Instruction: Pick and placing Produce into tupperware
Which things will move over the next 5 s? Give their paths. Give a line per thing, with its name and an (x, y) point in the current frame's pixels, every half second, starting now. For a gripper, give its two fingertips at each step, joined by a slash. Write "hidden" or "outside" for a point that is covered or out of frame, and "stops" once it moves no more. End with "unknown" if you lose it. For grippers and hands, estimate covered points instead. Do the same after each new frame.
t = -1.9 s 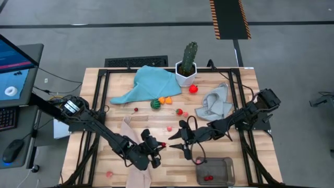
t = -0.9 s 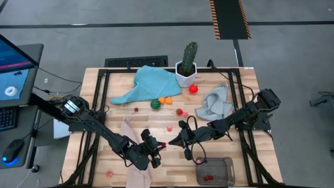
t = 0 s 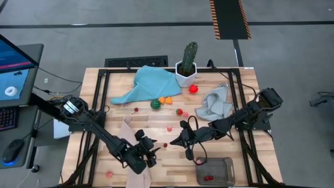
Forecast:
dark red cherry: (165, 145) (182, 154) (191, 156) (198, 157) (205, 163) (207, 165) (206, 165) (206, 165) hidden hidden hidden
robot's left gripper: (157, 141)/(159, 147) (153, 144)/(156, 151) (170, 151)/(169, 159) (158, 138)/(157, 144) (145, 138)/(143, 144) (146, 137)/(144, 144) (146, 136)/(145, 142) (146, 136)/(145, 142) (143, 145)/(142, 150) (143, 141)/(143, 146) (139, 148)/(139, 151)
robot's right gripper: (171, 144)/(171, 144) (188, 152)/(188, 152) (198, 156)/(198, 155) (205, 157)/(205, 156) (213, 162)/(213, 162) (212, 166)/(212, 166) (209, 164)/(209, 162) (200, 160)/(200, 157) (192, 151)/(192, 149) stops

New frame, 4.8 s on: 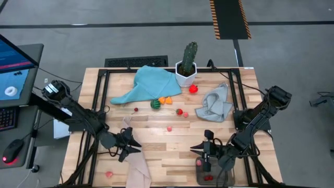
robot's left gripper: (142, 147)/(141, 151) (129, 149)/(130, 151) (116, 162)/(117, 166) (110, 169)/(112, 171) (114, 168)/(114, 171) (111, 166)/(112, 168) (111, 163)/(111, 167) (109, 162)/(110, 170) (107, 169)/(107, 178) (110, 165)/(110, 175) (114, 162)/(115, 171)

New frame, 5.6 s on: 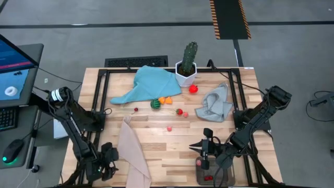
pink toy peach: hidden (109, 174) (109, 174) (109, 174) (109, 174) (109, 174) (110, 174) (110, 174) (110, 174) hidden (132, 161)
robot's left gripper: (117, 160)/(118, 169) (116, 163)/(110, 173) (117, 162)/(111, 172) (115, 163)/(109, 173) (113, 166)/(106, 175) (112, 167)/(106, 177) (115, 169)/(109, 178) (115, 173)/(111, 178) (115, 173)/(112, 177) (121, 170)/(119, 174) (135, 158)/(135, 163)
robot's right gripper: (189, 147)/(190, 145) (187, 142)/(187, 140) (183, 133)/(184, 131) (181, 124)/(182, 123) (180, 117)/(181, 116) (180, 112)/(181, 111) (180, 109)/(181, 107) stops

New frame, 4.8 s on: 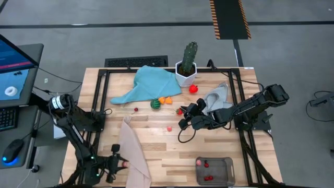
pink toy peach: (126, 164) (142, 156) (156, 151) (162, 147) (163, 146) (163, 146) (170, 147) (185, 152) (198, 157) (204, 163) (205, 164)
robot's left gripper: (130, 162)/(129, 167) (145, 154)/(145, 159) (161, 149)/(161, 154) (166, 146)/(164, 151) (167, 143)/(166, 148) (168, 142)/(167, 147) (168, 143)/(167, 147) (187, 148)/(186, 152) (204, 157)/(203, 162) (210, 164)/(208, 169) (209, 164)/(207, 169)
robot's right gripper: (180, 108)/(181, 107) (180, 108)/(181, 107) (180, 108)/(181, 107) (180, 108)/(181, 107) (180, 108)/(181, 107) (175, 115)/(176, 113) (194, 132)/(194, 129) (211, 121)/(211, 119) (216, 119)/(216, 117) stops

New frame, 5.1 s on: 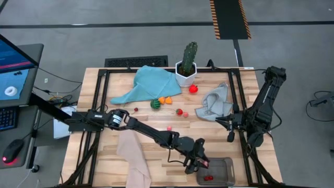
pink toy peach: (205, 164) (202, 177) stops
robot's left gripper: (209, 163)/(208, 168) (210, 163)/(207, 171) (211, 146)/(208, 155) (198, 132)/(196, 143) (168, 116)/(168, 125) (159, 111)/(160, 120) (156, 111)/(158, 119) (152, 112)/(151, 122) (145, 110)/(146, 118) stops
robot's right gripper: (215, 120)/(216, 118) (215, 120)/(216, 118) (212, 125)/(212, 122) (205, 122)/(206, 120) (196, 110)/(196, 108) (187, 103)/(188, 101) (181, 104)/(181, 102) (180, 109)/(180, 107) (181, 110)/(182, 108) (174, 114)/(176, 109) (174, 111)/(176, 107)

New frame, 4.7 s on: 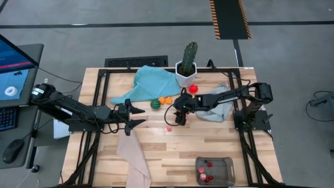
red toy strawberry: (179, 112) hidden hidden hidden hidden hidden (182, 117) (193, 137) (203, 157) (206, 164) (206, 168)
robot's right gripper: (174, 113)/(176, 108) (174, 112)/(176, 107) (174, 111)/(175, 107) (174, 112)/(175, 108) (175, 110)/(175, 110) (174, 109)/(174, 109) (179, 115)/(179, 115) (192, 133)/(192, 133) (203, 155)/(203, 155) (205, 162)/(205, 161) (204, 161)/(204, 160)

